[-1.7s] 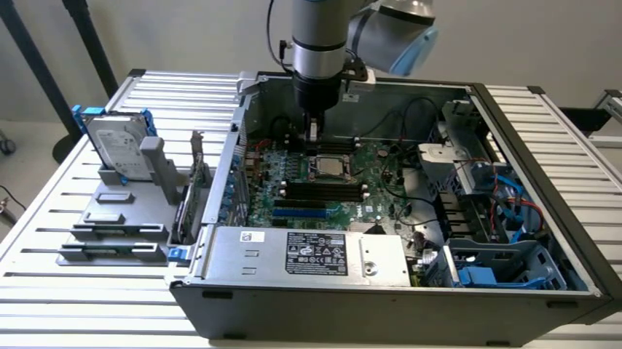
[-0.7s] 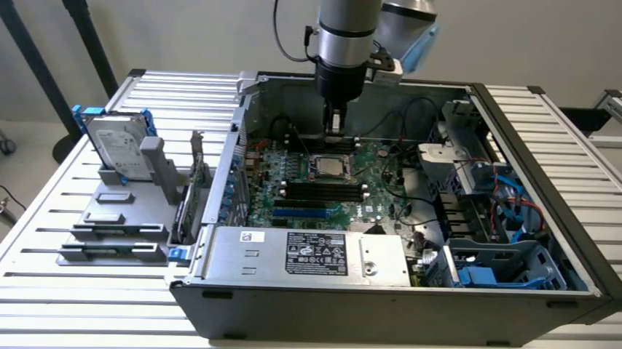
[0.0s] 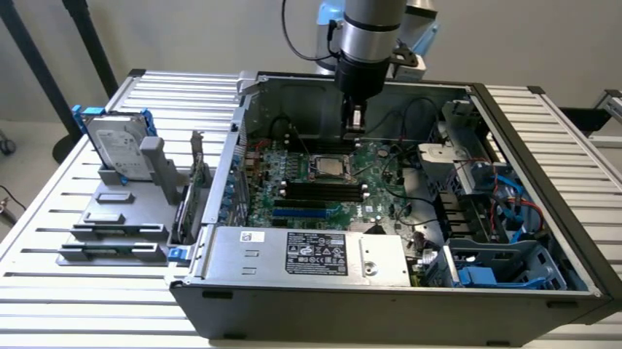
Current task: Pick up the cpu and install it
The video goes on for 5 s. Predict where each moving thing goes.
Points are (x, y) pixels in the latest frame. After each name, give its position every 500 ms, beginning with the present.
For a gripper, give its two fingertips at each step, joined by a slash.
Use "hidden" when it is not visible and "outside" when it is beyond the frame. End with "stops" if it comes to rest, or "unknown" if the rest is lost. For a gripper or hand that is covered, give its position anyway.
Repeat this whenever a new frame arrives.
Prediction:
gripper: (346, 145)/(346, 145) (358, 145)/(358, 145) (370, 146)/(370, 145) (382, 145)/(382, 145) (385, 146)/(385, 146) (385, 149)/(385, 149) (384, 153)/(384, 152) (382, 153)/(382, 153) (377, 152)/(377, 152) (373, 151)/(373, 151) (364, 150)/(364, 150)

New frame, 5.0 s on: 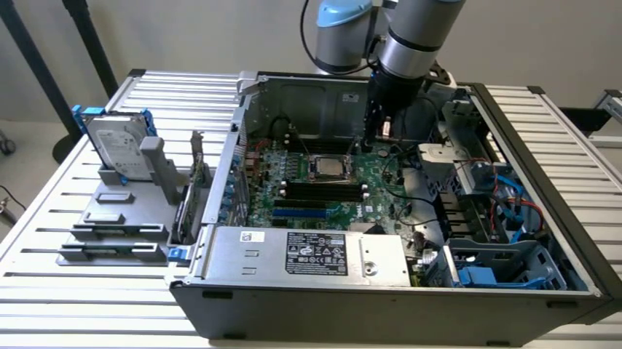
metal CPU socket load plate: (355, 154) (344, 159) (334, 164) stops
gripper: (364, 150)/(364, 150) (355, 150)/(355, 150) (346, 149)/(346, 149) (340, 150)/(340, 149) (333, 150)/(333, 150) (325, 150)/(325, 150) (320, 149)/(320, 149) (316, 149)/(316, 149) (315, 151)/(315, 151) (315, 155)/(315, 155) (314, 158)/(314, 158)

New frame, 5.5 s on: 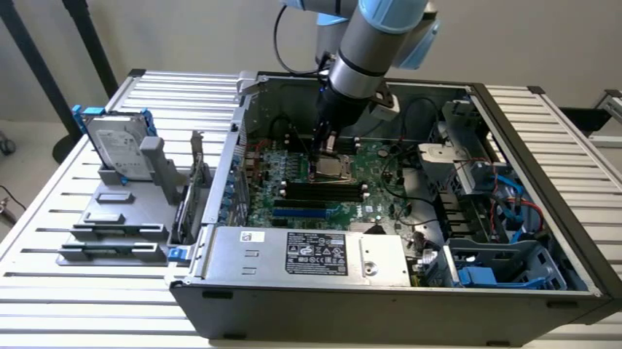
gripper: (313, 159)/(313, 159) (312, 160)/(312, 160) (312, 162)/(312, 161) (312, 164)/(312, 164) (312, 163)/(312, 163) (310, 159)/(310, 159) (305, 156)/(305, 156) (298, 154)/(298, 153) stops

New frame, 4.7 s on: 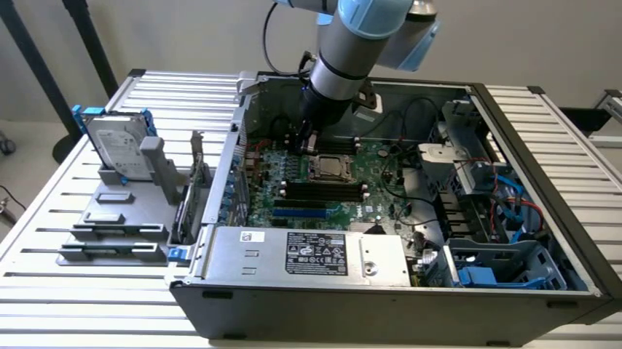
gripper: (297, 153)/(297, 153) (297, 153)/(297, 153) (295, 154)/(295, 154) (287, 152)/(287, 152) (286, 150)/(286, 150) (286, 148)/(286, 148) (287, 147)/(287, 147) (288, 146)/(288, 146) (288, 143)/(289, 142) (289, 139)/(289, 139) (289, 137)/(289, 137)

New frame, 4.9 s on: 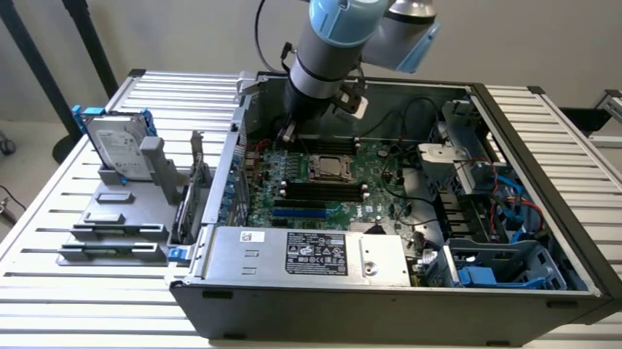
thin metal socket lever: (301, 142) (301, 142) (301, 142) (302, 141) (303, 140) (304, 140) (306, 139) (307, 139) (308, 139) (311, 139) (314, 139)
gripper: (289, 138)/(289, 137) (290, 136)/(290, 136) (289, 135)/(289, 134) (286, 134)/(286, 134) (288, 134)/(288, 134) (291, 132)/(291, 132) (293, 129)/(293, 128) (295, 127)/(296, 127) (297, 128)/(297, 127) (301, 129)/(301, 129) (307, 130)/(307, 130)

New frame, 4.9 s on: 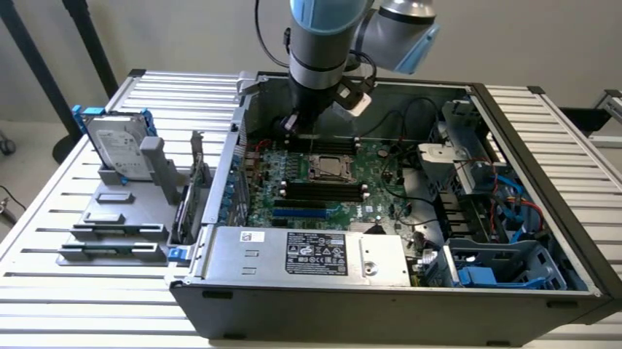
thin metal socket lever: (313, 139) (317, 141) (320, 143) (323, 143) (324, 144) (325, 144) (326, 146) (327, 147) stops
gripper: (306, 130)/(306, 129) (311, 131)/(311, 131) (312, 134)/(312, 134) (311, 138)/(312, 138) (312, 142)/(312, 141) (312, 144)/(312, 144) (312, 146)/(313, 146) (313, 148)/(313, 148) stops

